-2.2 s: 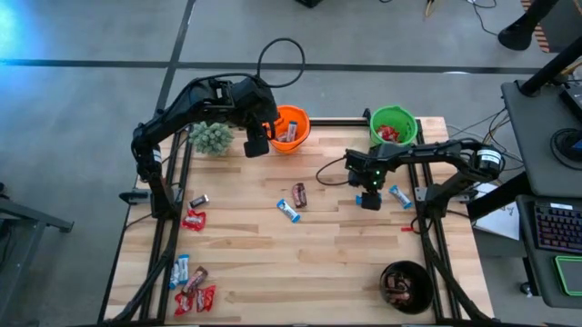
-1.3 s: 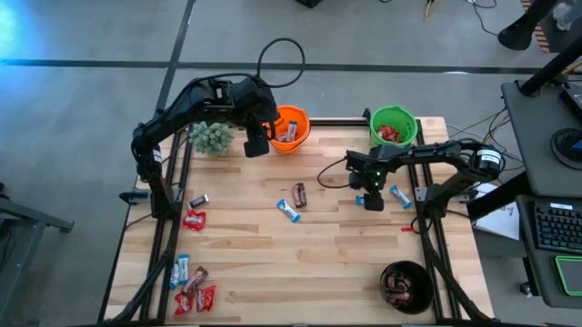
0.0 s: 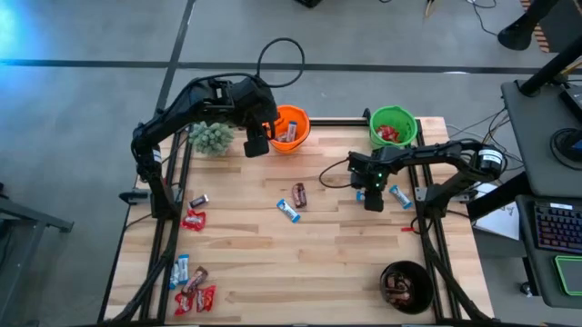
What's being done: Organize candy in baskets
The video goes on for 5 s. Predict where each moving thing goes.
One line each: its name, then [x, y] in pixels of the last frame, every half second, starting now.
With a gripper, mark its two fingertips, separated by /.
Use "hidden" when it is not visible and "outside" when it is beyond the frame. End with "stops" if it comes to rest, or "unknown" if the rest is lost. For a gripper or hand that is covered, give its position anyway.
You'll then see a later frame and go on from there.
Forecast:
blue wrapped candy bar: [367, 196] [359, 191] [351, 185] [332, 166] [305, 138] [293, 118] [292, 105] [293, 99] stops
robot's left gripper: [267, 120]/[268, 129] [267, 120]/[268, 129] [263, 117]/[264, 125] [260, 115]/[262, 123] [255, 100]/[257, 109] [269, 101]/[270, 107] [280, 95]/[282, 100] [284, 96]/[286, 100] [286, 94]/[288, 99] [286, 93]/[287, 96] [286, 94]/[286, 94]
robot's right gripper: [370, 202]/[370, 199] [365, 197]/[365, 196] [360, 195]/[361, 194] [325, 162]/[325, 160] [304, 138]/[304, 136] [286, 117]/[287, 115] [288, 103]/[288, 102] stops

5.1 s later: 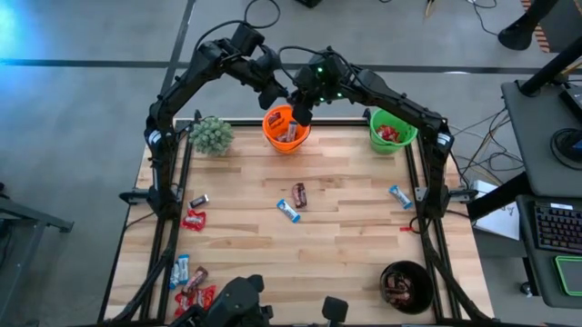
blue wrapped candy bar: [292, 98] [286, 97] [279, 96] [278, 104] [282, 122] [282, 131] stops
robot's left gripper: [286, 94]/[286, 94] [282, 90]/[282, 90] [269, 87]/[269, 87] [275, 96]/[275, 96] [278, 101]/[280, 104] [279, 110]/[281, 115] [278, 114]/[279, 120] [276, 123]/[276, 130] [268, 132]/[268, 139] [256, 137]/[256, 144] [246, 144]/[245, 151]
robot's right gripper: [287, 101]/[289, 98] [294, 108]/[299, 99] [309, 123]/[314, 114] [309, 122]/[314, 114] [309, 122]/[314, 114] [322, 132]/[326, 123] [345, 144]/[349, 135] [366, 155]/[372, 146] [381, 166]/[387, 158] [350, 172]/[356, 165] [328, 180]/[333, 173]

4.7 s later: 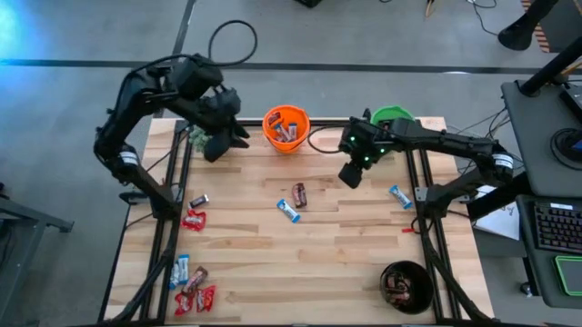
brown wrapped candy bar: [299, 195] [299, 195] [299, 195] [299, 195] [299, 195] [299, 195] [299, 195] [300, 193] [302, 188] [305, 183] [314, 175]
robot's left gripper: [249, 138]/[249, 146] [246, 146]/[245, 154] [246, 147]/[245, 155] [246, 147]/[245, 155] [246, 147]/[245, 155] [246, 147]/[245, 155] [246, 147]/[245, 155] [246, 147]/[245, 155] [246, 147]/[245, 154] [252, 138]/[253, 146] [282, 141]/[282, 148]
robot's right gripper: [342, 176]/[347, 168] [317, 182]/[322, 175] [305, 195]/[311, 190] [300, 193]/[307, 189] [296, 193]/[303, 189] [298, 191]/[305, 187] [297, 193]/[305, 190] [300, 193]/[301, 192] [301, 190]/[301, 190] [304, 175]/[304, 175] [312, 162]/[313, 162]

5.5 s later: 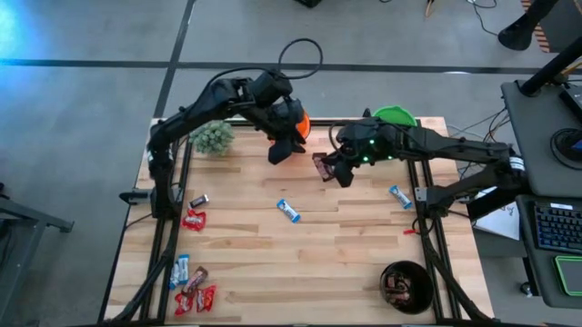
brown wrapped candy bar: [323, 167] [326, 165] [329, 163] [328, 163] [328, 164] [331, 171] [334, 179] [343, 191] [356, 208] [369, 226] [376, 225]
robot's left gripper: [304, 144]/[304, 151] [320, 152]/[318, 158] [322, 154]/[321, 159] [324, 152]/[323, 158] [324, 155]/[324, 155] [325, 156]/[324, 156] [327, 167]/[327, 167] [337, 182]/[337, 182] [344, 201]/[344, 201] [361, 219]/[361, 220] [375, 229]/[375, 229]
robot's right gripper: [323, 160]/[323, 160] [329, 157]/[329, 157] [328, 156]/[328, 156] [326, 156]/[326, 156] [326, 155]/[326, 155] [331, 160]/[331, 159] [352, 147]/[352, 147] [361, 130]/[361, 130] [364, 132]/[365, 128] [371, 114]/[377, 106] [371, 115]/[377, 106]

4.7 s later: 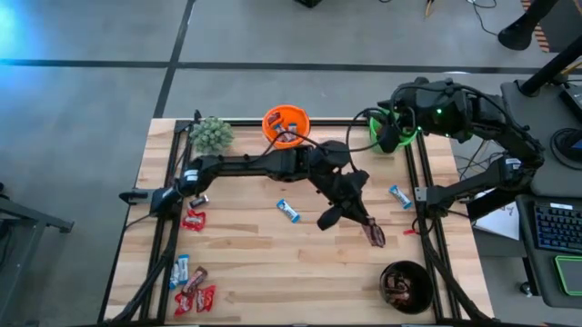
brown wrapped candy bar: [374, 233] [377, 221] [381, 209] [384, 197] [384, 185] [385, 174] [385, 170] [389, 171] [404, 177] [407, 202] [407, 228]
robot's left gripper: [369, 224]/[369, 224] [375, 229]/[375, 229] [378, 210]/[378, 210] [377, 185]/[377, 185] [378, 164]/[378, 164] [378, 164]/[378, 164] [378, 163]/[378, 163] [379, 160]/[377, 165] [373, 153]/[370, 160] [363, 156]/[360, 163] [359, 145]/[357, 152]
robot's right gripper: [371, 114]/[376, 106] [384, 118]/[392, 109] [390, 151]/[395, 144] [390, 171]/[393, 164] [385, 173]/[389, 165] [381, 171]/[383, 166] [383, 171]/[383, 171] [390, 173]/[390, 173] [406, 182]/[406, 182] [412, 205]/[412, 205] [411, 230]/[411, 230]

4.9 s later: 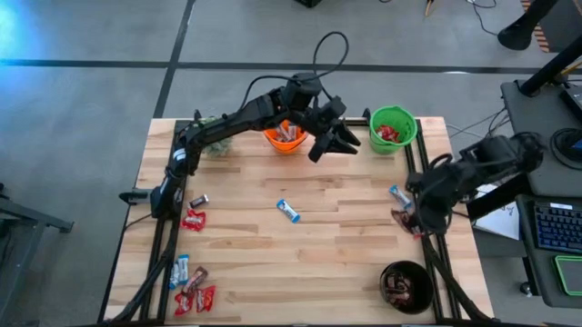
brown wrapped candy bar: [406, 223] [412, 251] [416, 270] [415, 283] [408, 286] [402, 288] stops
robot's left gripper: [360, 146]/[357, 153] [359, 144]/[356, 151] [359, 143]/[356, 150] [358, 144]/[356, 150] [357, 147]/[355, 153] [356, 148]/[353, 154] [355, 148]/[352, 154] [333, 164]/[330, 169] [296, 165]/[294, 172] [286, 162]/[287, 172] [287, 165]/[286, 177]
robot's right gripper: [410, 225]/[410, 225] [419, 252]/[419, 252] [425, 275]/[425, 275] [425, 287]/[425, 287] [419, 284]/[419, 284] [420, 289]/[420, 287] [419, 291]/[420, 282] [405, 260]/[409, 252] [388, 240]/[393, 233] [378, 224]/[383, 217] [378, 218]/[382, 210]

